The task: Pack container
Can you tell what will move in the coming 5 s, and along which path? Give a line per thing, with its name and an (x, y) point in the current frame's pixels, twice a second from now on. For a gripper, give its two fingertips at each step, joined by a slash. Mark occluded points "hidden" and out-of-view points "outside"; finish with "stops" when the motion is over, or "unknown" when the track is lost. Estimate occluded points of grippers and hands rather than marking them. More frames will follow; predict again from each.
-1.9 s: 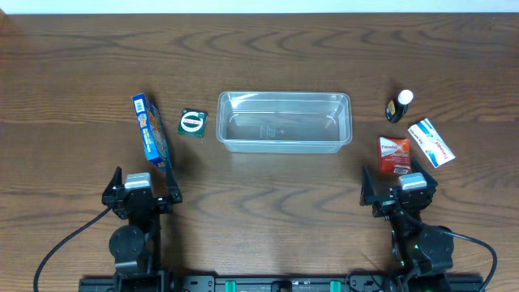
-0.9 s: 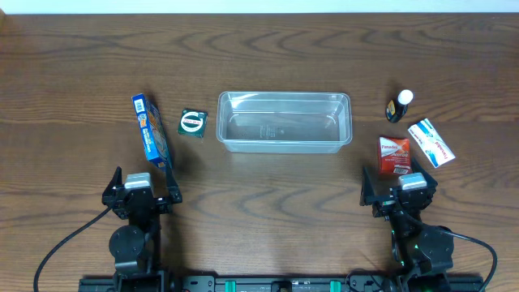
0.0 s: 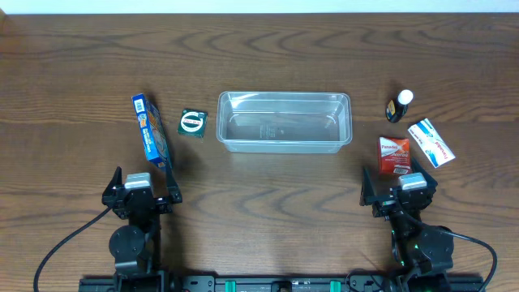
left gripper: (118, 167)/(169, 165) (118, 167)/(169, 165) (118, 167)/(169, 165) (118, 167)/(169, 165) (118, 167)/(169, 165) (118, 151)/(169, 149) (116, 132)/(166, 131) (118, 131)/(163, 124) (124, 137)/(159, 125) (132, 133)/(155, 125) (136, 131)/(152, 124)

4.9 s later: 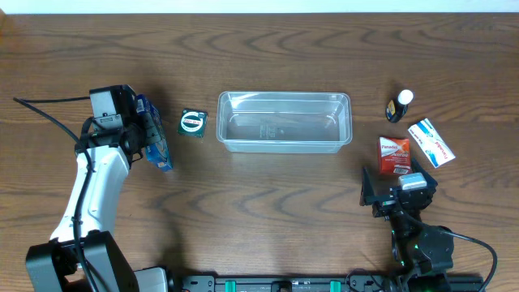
blue Kool Fever box: (152, 132) (152, 132) (144, 115) (155, 91) (214, 90) (272, 88) (262, 103) (259, 118) (259, 131) stops
left gripper: (135, 131)/(152, 124) (137, 130)/(153, 124) (130, 118)/(147, 113) (142, 101)/(159, 100) (196, 99)/(209, 104) (250, 97)/(259, 109) (247, 105)/(254, 117) (250, 114)/(254, 127) (247, 111)/(255, 138) (239, 110)/(251, 140) (243, 120)/(254, 147)

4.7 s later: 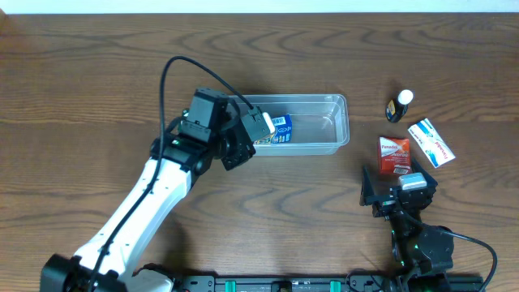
left gripper: (242, 120)/(254, 148) (243, 120)/(254, 146) (241, 116)/(252, 142) (244, 119)/(256, 145) (245, 116)/(258, 140) (245, 106)/(259, 130) (197, 102)/(224, 116) (149, 105)/(189, 108) (143, 111)/(187, 112) (138, 117)/(185, 116) (138, 117)/(185, 116)
right gripper: (364, 166)/(414, 159) (364, 166)/(414, 159) (364, 166)/(414, 159) (364, 166)/(414, 159) (364, 166)/(414, 159) (364, 166)/(414, 159) (364, 166)/(414, 159) (364, 166)/(414, 159) (364, 166)/(414, 159) (364, 166)/(414, 159) (375, 160)/(426, 153)

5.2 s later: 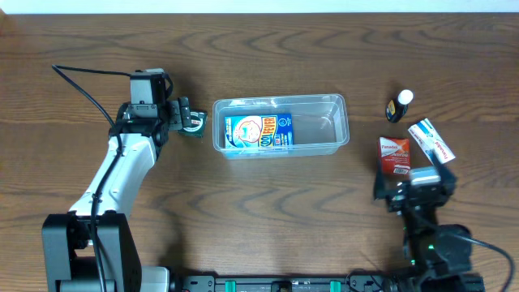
right gripper: (379, 158)/(431, 151) (393, 130)/(446, 122) (382, 138)/(434, 132) (384, 140)/(434, 137) (384, 141)/(433, 142) (383, 142)/(431, 146) (375, 147)/(423, 148) (371, 150)/(418, 151) stops

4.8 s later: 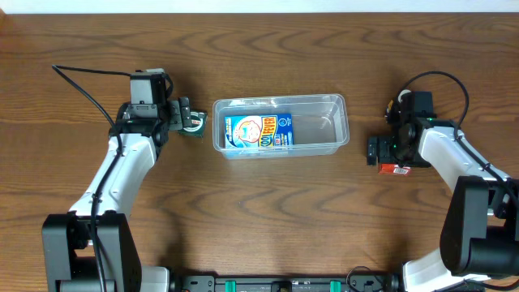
red Panadol box: (394, 156) (394, 156) (392, 153) (368, 123) (318, 118) (306, 128) (313, 128) stops
right gripper: (370, 152)/(417, 153) (371, 153)/(416, 154) (375, 150)/(410, 152) (353, 126)/(384, 124) (310, 113)/(346, 108) (293, 118)/(330, 113) (297, 120)/(330, 116) (301, 123)/(330, 119) (305, 126)/(328, 123) stops

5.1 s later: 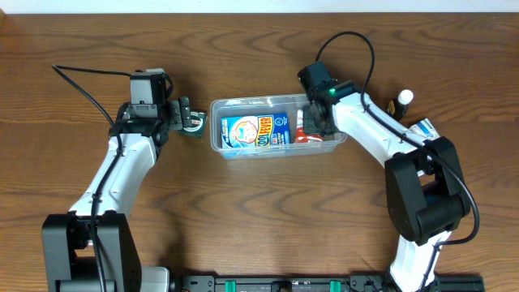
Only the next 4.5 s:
red Panadol box: (309, 127) (302, 127) stops
right gripper: (307, 126)/(324, 123) (302, 125)/(317, 123) (302, 115)/(315, 112) (308, 115)/(322, 113) (308, 117)/(321, 116) (302, 118)/(316, 117) (300, 119)/(314, 117) (301, 122)/(315, 120) (302, 125)/(316, 122) (307, 131)/(320, 128)

